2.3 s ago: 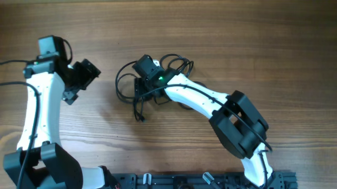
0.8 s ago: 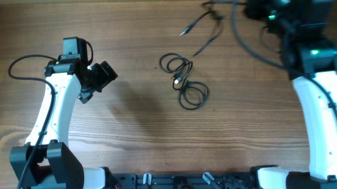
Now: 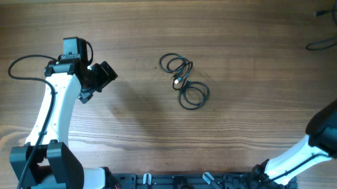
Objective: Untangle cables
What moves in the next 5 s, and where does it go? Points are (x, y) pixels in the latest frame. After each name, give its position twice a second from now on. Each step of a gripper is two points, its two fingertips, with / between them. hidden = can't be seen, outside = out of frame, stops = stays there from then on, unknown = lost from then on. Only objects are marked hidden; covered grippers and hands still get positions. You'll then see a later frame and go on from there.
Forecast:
thick black coiled cable: (326, 29) (316, 40) (313, 50) stops
black cable with silver USB plug: (185, 82) (185, 82) (185, 82) (185, 82) (211, 58) (219, 72) (218, 71) (217, 69) (208, 66) (213, 63) (259, 61)
thin black cable: (183, 80) (183, 80) (183, 80) (183, 80) (185, 78) (199, 88) (190, 85) (181, 81) (167, 63) (145, 51) (111, 65)
robot's left gripper: (94, 93)/(114, 77) (94, 93)/(114, 77) (94, 93)/(114, 77) (94, 93)/(114, 77) (94, 93)/(114, 77) (94, 93)/(114, 77) (124, 74)/(137, 64) (163, 69)/(177, 72) (178, 65)/(178, 65) (121, 43)/(121, 43) (90, 57)/(90, 57)
robot's right gripper: outside (326, 33)/outside (256, 19)/(272, 34) (187, 76)/(202, 77) (212, 41)/(212, 41) (207, 53)/(208, 53) (201, 52)/(201, 52) (201, 53)/(201, 53) (201, 53)/(201, 53) (219, 48)/(219, 48) (252, 44)/(252, 44)

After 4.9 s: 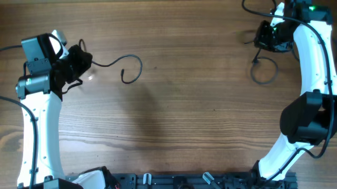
black cable with silver USB plug: (262, 61) (300, 68) (323, 89) hidden hidden (318, 99) stops
thin black cable: (110, 64) (143, 73) (163, 79) (156, 84) (145, 91) (145, 91) (182, 18) (290, 42) (279, 18) (213, 35) (218, 33)
robot's left gripper: (91, 56)/(91, 56) (132, 63)/(132, 63) (145, 67)/(145, 67) (142, 69)/(147, 67) (92, 76)/(109, 57) (72, 84)/(86, 62) stops
robot's right gripper: (255, 44)/(255, 44) (283, 26)/(283, 26) outside outside (210, 33)/(228, 39) (141, 81)/(150, 79) (197, 3)/(197, 3) outside/(294, 18) outside outside (207, 19)/(224, 25)

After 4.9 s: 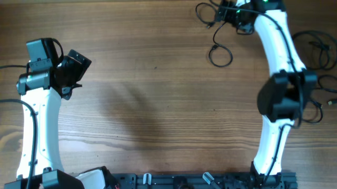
thin black cable: (214, 35) (233, 28) (250, 33) (267, 37) (284, 42) stops
robot's left gripper: (72, 85)/(86, 62) (72, 85)/(86, 62) (72, 85)/(86, 62) (72, 85)/(86, 62) (72, 85)/(86, 62) (72, 85)/(86, 62) (72, 85)/(86, 62) (72, 85)/(87, 62) (72, 85)/(87, 62) (63, 83)/(78, 59) (71, 83)/(96, 76)
robot's right gripper: (214, 16)/(234, 23) (235, 12)/(235, 12) outside/(302, 13) outside (228, 47)/(257, 49) (209, 40)/(239, 30) (212, 88)/(240, 69) (213, 113)/(238, 95) stops

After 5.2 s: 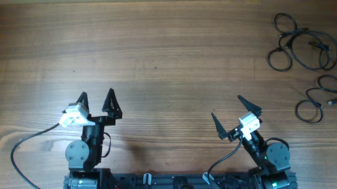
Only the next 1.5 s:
robot's left gripper: (86, 92)/(111, 89) (85, 99)/(112, 95) (90, 102)/(116, 99) (91, 101)/(116, 99)

